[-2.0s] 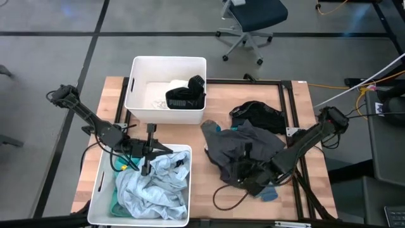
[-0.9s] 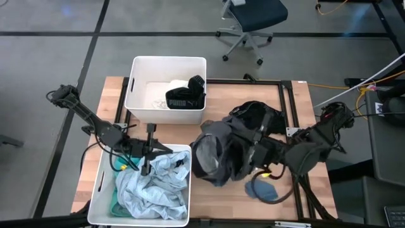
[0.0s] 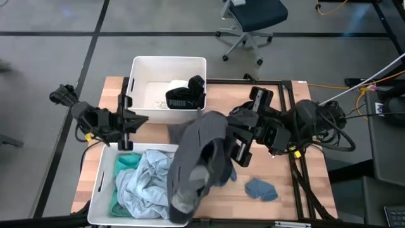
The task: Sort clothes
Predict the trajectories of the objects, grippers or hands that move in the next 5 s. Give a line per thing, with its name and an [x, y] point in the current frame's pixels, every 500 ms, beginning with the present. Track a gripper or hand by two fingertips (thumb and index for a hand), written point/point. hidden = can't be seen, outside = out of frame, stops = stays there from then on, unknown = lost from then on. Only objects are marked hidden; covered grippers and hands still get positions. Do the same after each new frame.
dark gray garment: [199, 163] [194, 170] [184, 171] [179, 171] [178, 169] [178, 168] [178, 168] [178, 168] [175, 166] [171, 165] [168, 163]
passerby's hand: outside outside [17, 32]/[25, 34] [29, 19]/[36, 20] [39, 47]/[46, 48] [52, 85]/[59, 87] outside outside outside outside outside
robot's left gripper: [148, 118]/[148, 118] [148, 120]/[148, 120] [153, 126]/[153, 126] [155, 129]/[155, 129] [159, 133]/[159, 133] [165, 139]/[165, 139] [166, 140]/[166, 140] [166, 140]/[166, 140] [166, 140]/[166, 140] [166, 139]/[166, 139] [154, 124]/[154, 124]
robot's right gripper: [220, 122]/[221, 121] [184, 136]/[184, 136] [163, 159]/[163, 159] [172, 170]/[169, 161] [208, 171]/[204, 157] [232, 166]/[232, 154] [230, 154]/[231, 143] [217, 160]/[217, 149] [204, 151]/[206, 142] [194, 136]/[195, 134] [175, 142]/[175, 141]

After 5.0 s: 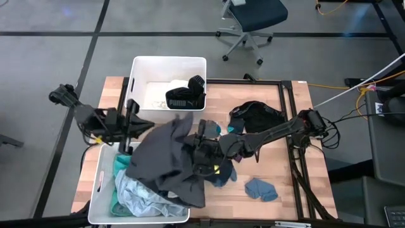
dark gray garment: [168, 163] [158, 169] [154, 172] [154, 173] [154, 173] [156, 174] [155, 177] [154, 179] stops
robot's left gripper: [154, 124]/[154, 124] [148, 117]/[148, 117] [158, 130]/[158, 130] [162, 151]/[162, 151] [167, 162]/[167, 162] [169, 168]/[169, 168] [161, 180]/[161, 180] [159, 182]/[159, 182] [155, 181]/[155, 181] [166, 149]/[166, 149] [189, 137]/[189, 137]
robot's right gripper: [175, 142]/[175, 141] [150, 149]/[150, 147] [156, 162]/[155, 154] [195, 168]/[191, 154] [228, 183]/[228, 170] [237, 168]/[241, 158] [235, 165]/[240, 155] [235, 165]/[240, 155] [235, 165]/[240, 155] [234, 162]/[239, 153] [237, 154]/[242, 145]

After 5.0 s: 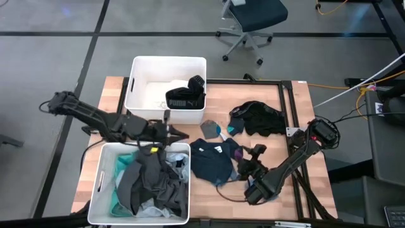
black garment: [259, 118] [259, 118] [259, 118] [259, 118] [259, 117] [236, 91] [210, 75] [188, 65] [183, 76] [178, 87] [170, 87]
robot's left gripper: [189, 137]/[189, 137] [188, 142]/[188, 142] [187, 146]/[187, 146] [187, 146]/[187, 146] stops
robot's right gripper: [237, 154]/[242, 145] [249, 129]/[255, 120] [252, 121]/[256, 112] [251, 117]/[254, 112] [253, 112]/[254, 112] [237, 81]/[237, 81] [220, 50]/[220, 50] [187, 50]/[188, 50] [181, 76]/[181, 75] [184, 85]/[188, 76] [212, 101]/[214, 90]

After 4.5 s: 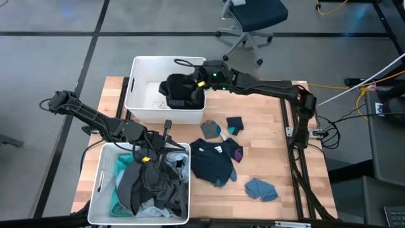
black garment: [178, 87] [170, 87] [162, 86] stops
navy sock with teal patch: [235, 125] [235, 125] [235, 125] [235, 125] [235, 125] [235, 125] [235, 124] [226, 123] [211, 138] [188, 157] [176, 162]
robot's left gripper: [186, 149]/[186, 149] [186, 149]/[186, 149] [186, 149]/[186, 149] [186, 149]/[186, 149] [186, 149]/[186, 149] [186, 149]/[186, 149] [186, 149]/[186, 149] [185, 150]/[185, 150] [173, 154]/[173, 154] stops
robot's right gripper: [184, 85]/[188, 76] [212, 101]/[214, 90] [228, 134]/[228, 123] [239, 134]/[241, 124] [235, 133]/[238, 124] [236, 132]/[238, 126] [238, 127]/[238, 127] [230, 123]/[230, 122] [217, 138]/[218, 137] [196, 161]/[196, 160] [179, 165]/[179, 164]

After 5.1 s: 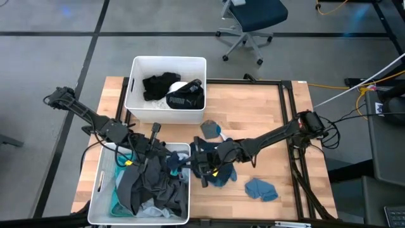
navy sock with purple patch: [234, 149] [234, 149] [234, 149] [234, 149] [234, 148] [233, 146] [233, 145] [222, 143] [206, 151] [189, 164] [180, 169]
robot's right gripper: [178, 167]/[178, 166] [180, 172]/[178, 161] [219, 161]/[219, 149] [234, 154]/[236, 145] [239, 154]/[241, 146] [241, 149]/[241, 148] [240, 148]/[240, 148] [230, 143]/[230, 142] [212, 146]/[212, 146] [196, 165]/[196, 165] [186, 168]/[186, 167]

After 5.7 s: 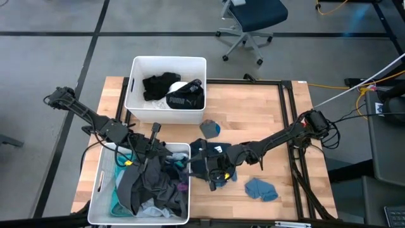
light blue socks: [261, 189] [261, 189] [261, 189] [261, 189] [261, 189] [261, 189] [249, 189] [234, 187] [213, 179] [190, 166] [177, 166]
robot's right gripper: [186, 175]/[184, 164] [205, 173]/[204, 162] [232, 185]/[231, 175] [250, 189]/[250, 179] [251, 188]/[252, 178] [251, 184]/[251, 181] [247, 183]/[247, 182] [229, 187]/[229, 187] [210, 176]/[209, 176] [191, 163]/[190, 162] [174, 165]/[174, 164]

